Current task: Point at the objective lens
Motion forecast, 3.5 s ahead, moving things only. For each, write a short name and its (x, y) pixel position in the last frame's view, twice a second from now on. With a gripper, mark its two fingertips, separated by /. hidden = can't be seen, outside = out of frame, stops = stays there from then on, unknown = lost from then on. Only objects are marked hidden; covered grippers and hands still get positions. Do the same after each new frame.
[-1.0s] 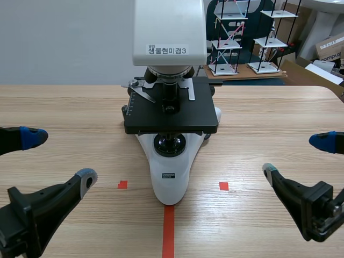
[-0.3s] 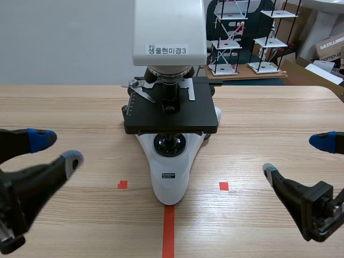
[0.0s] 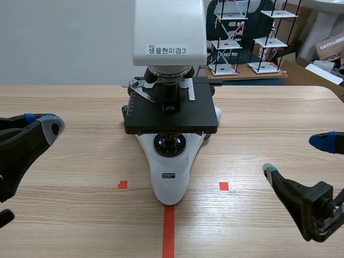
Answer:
robot's left gripper: (60, 122)/(60, 122) (97, 112)/(97, 112) (127, 105)/(127, 105) (140, 105)/(140, 105) (143, 102)/(143, 102) stops

